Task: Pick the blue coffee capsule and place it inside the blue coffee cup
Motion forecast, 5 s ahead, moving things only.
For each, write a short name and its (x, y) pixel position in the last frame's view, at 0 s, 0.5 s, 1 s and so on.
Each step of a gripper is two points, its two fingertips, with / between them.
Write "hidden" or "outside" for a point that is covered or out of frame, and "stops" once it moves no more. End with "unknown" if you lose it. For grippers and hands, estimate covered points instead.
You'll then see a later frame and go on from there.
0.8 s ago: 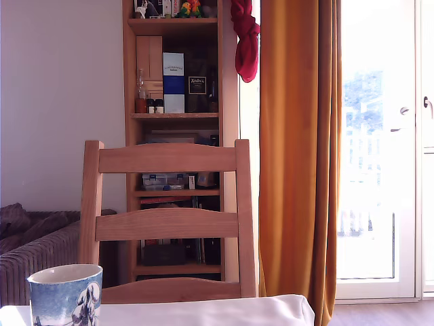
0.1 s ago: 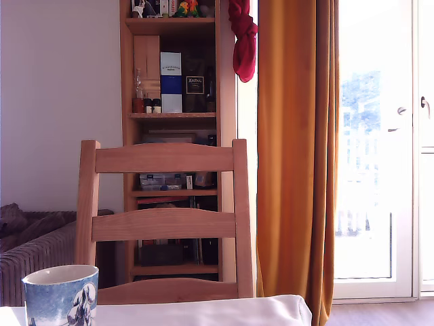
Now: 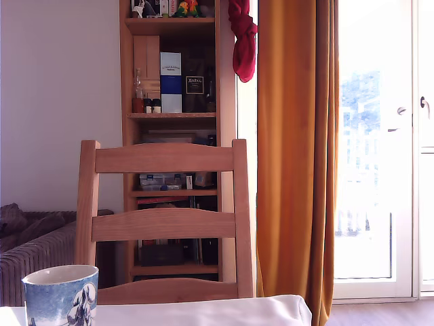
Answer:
gripper: outside outside outside (24, 314)/(87, 294) outside outside outside outside outside outside outside

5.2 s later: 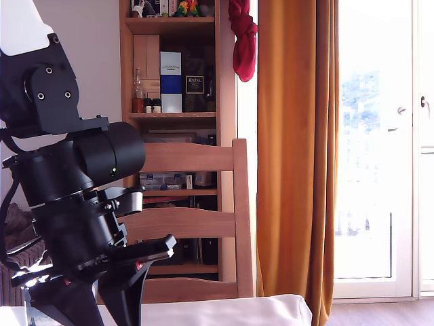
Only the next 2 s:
blue coffee capsule: hidden (136, 313) (125, 249) (66, 237) hidden
gripper: outside (131, 315)/(157, 310) (121, 249)/(144, 243) (66, 233)/(89, 230) (47, 238)/(83, 233)

